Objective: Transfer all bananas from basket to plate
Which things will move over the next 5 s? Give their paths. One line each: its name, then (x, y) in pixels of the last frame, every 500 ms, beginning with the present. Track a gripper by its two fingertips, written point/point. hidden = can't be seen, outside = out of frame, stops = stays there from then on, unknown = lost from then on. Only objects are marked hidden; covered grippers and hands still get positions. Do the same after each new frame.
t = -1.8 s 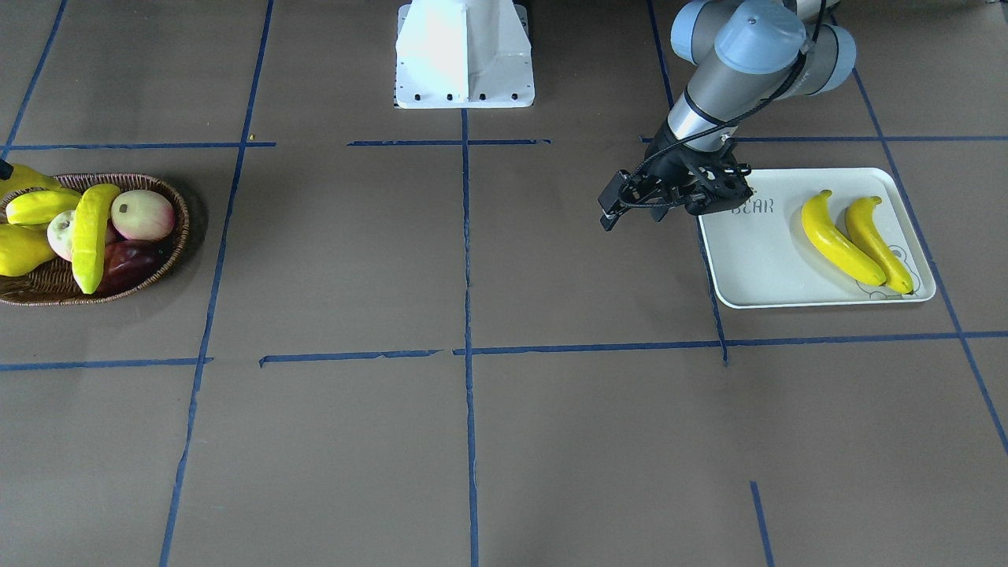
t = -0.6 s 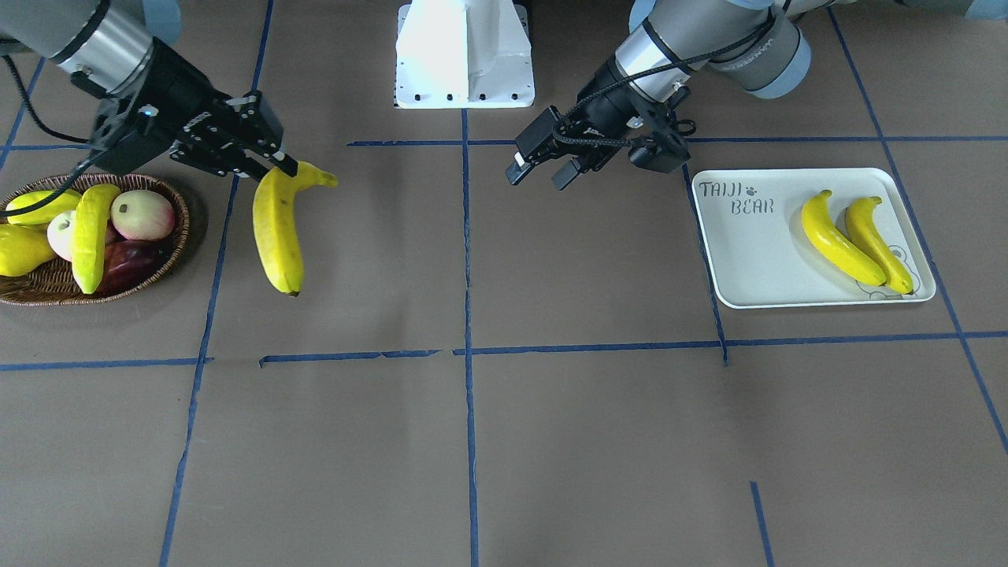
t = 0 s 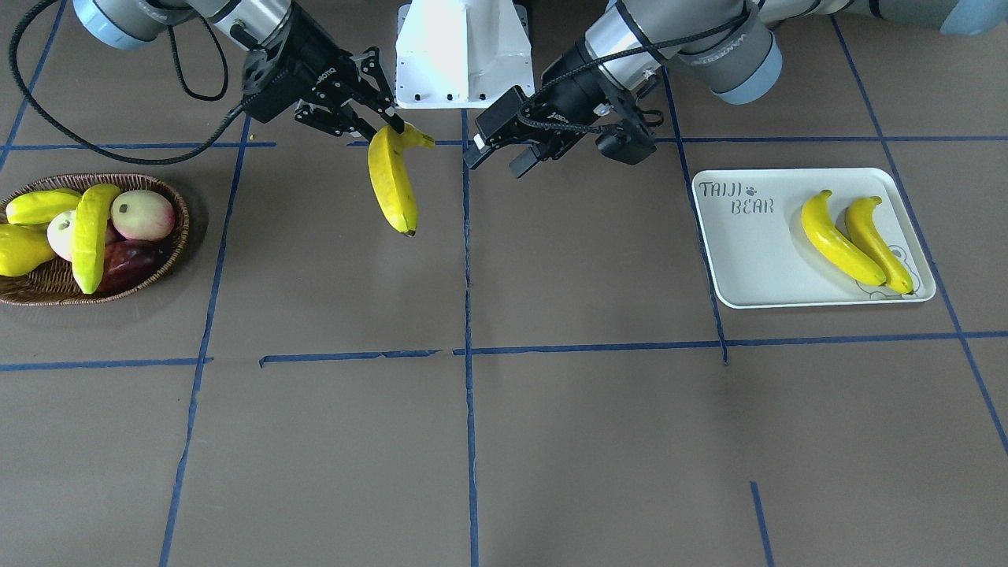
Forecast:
yellow banana: (392, 176) (425, 161) (432, 157) (436, 154) (440, 152) (544, 182) (671, 219) (763, 235) (814, 237) (799, 240) (791, 240)
robot's left gripper: (509, 173)/(466, 165) (480, 176)/(436, 171) (460, 163)/(415, 157) (449, 159)/(406, 153) (436, 165)/(420, 163) (461, 182)/(446, 181) (636, 242)/(622, 242) (787, 251)/(774, 255) (816, 252)/(802, 256) (798, 245)/(783, 250) (806, 234)/(770, 244)
robot's right gripper: (403, 130)/(383, 143) (435, 115)/(415, 128) (446, 108)/(428, 121) (448, 107)/(429, 121) (453, 98)/(424, 120) (455, 81)/(407, 117) (416, 72)/(361, 103) (385, 95)/(326, 118) (381, 105)/(322, 127) (377, 109)/(317, 129) (360, 119)/(300, 137)

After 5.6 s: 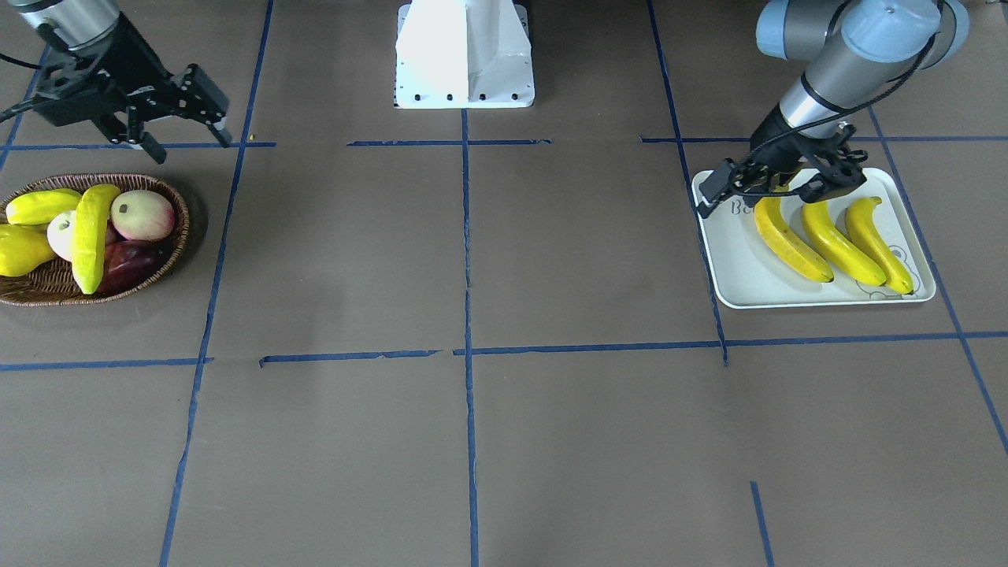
pale greenish-yellow banana: (91, 233) (91, 233) (91, 233) (91, 233) (91, 233) (93, 227) (95, 217) (97, 206) (197, 190) (325, 173) (393, 154)
robot's left gripper: (741, 205)/(699, 215) (677, 200)/(632, 212) (665, 201)/(620, 212) (659, 201)/(614, 212) (652, 200)/(606, 211) (649, 201)/(604, 211) (649, 200)/(603, 210) (646, 200)/(600, 210) (604, 203)/(561, 210) (540, 193)/(504, 191) (488, 168)/(449, 160)
robot's right gripper: (224, 145)/(163, 160) (144, 173)/(84, 181) (109, 193)/(43, 197) (108, 204)/(42, 207) (123, 202)/(59, 206) (107, 205)/(77, 206) (77, 194)/(52, 194) (100, 167)/(76, 170) (239, 169)/(219, 175) (349, 144)/(333, 154) (414, 122)/(398, 134)

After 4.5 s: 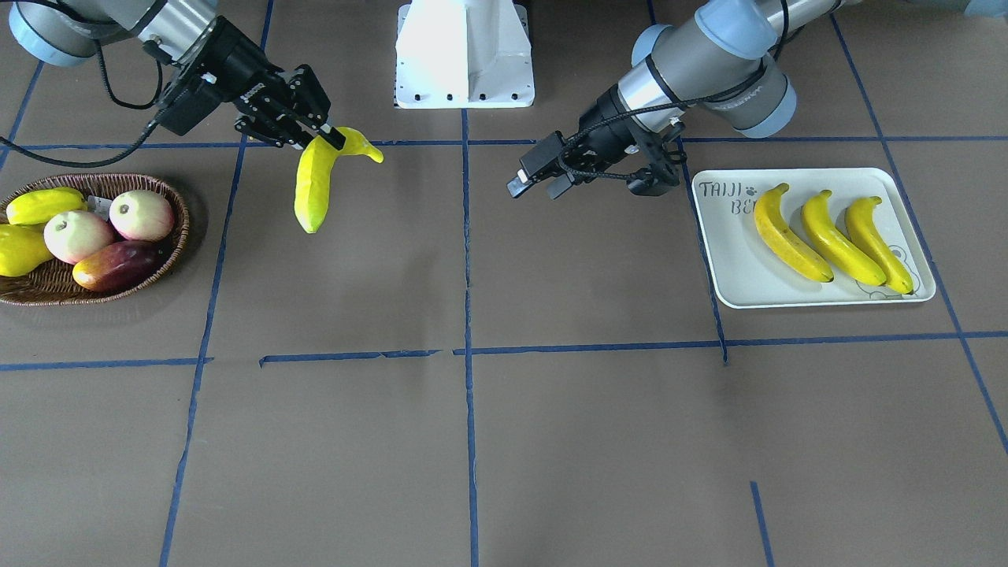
pale greenish-yellow banana: (320, 175) (387, 156) (431, 147) (452, 145) (452, 144) (452, 144) (504, 183) (604, 216) (722, 232) (739, 236) (745, 240)
robot's left gripper: (545, 195)/(509, 193) (490, 169)/(452, 161) (479, 171)/(440, 166) (462, 164)/(422, 158) (446, 164)/(426, 160) (444, 166)/(430, 163) (488, 206)/(473, 207) (627, 254)/(611, 258) (737, 260)/(722, 266) (756, 259)/(741, 268) (782, 242)/(739, 261)
robot's right gripper: (344, 146)/(328, 156) (409, 123)/(393, 134) (456, 115)/(440, 127) (471, 113)/(455, 124) (471, 112)/(454, 124) (478, 96)/(443, 122) (467, 77)/(420, 108) (417, 66)/(365, 95) (349, 121)/(288, 138) (291, 152)/(225, 166) (205, 173)/(130, 182)

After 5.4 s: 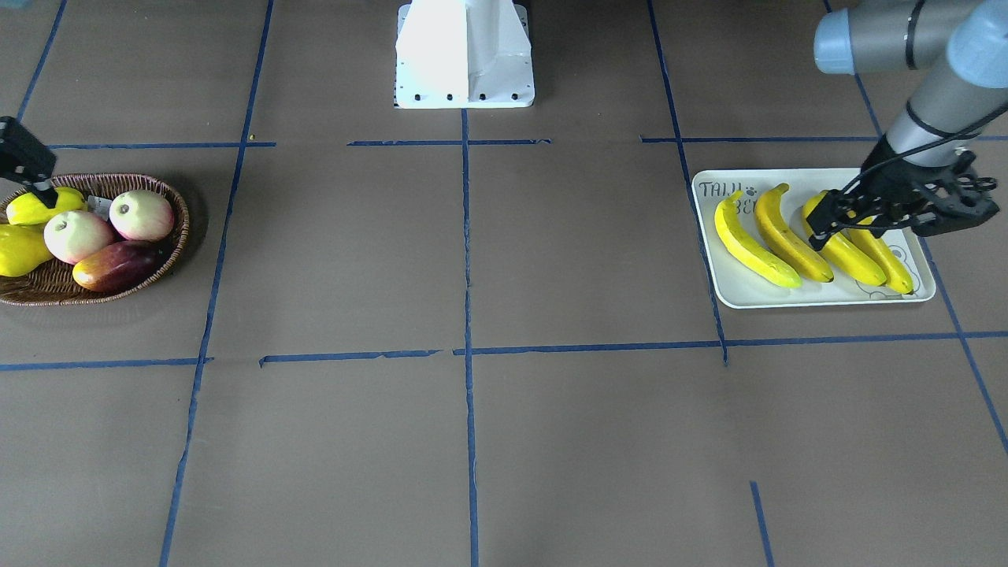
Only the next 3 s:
robot's left gripper: (867, 237)/(812, 248) outside/(952, 225) outside outside outside stops
robot's right gripper: (55, 202)/outside outside outside outside outside stops

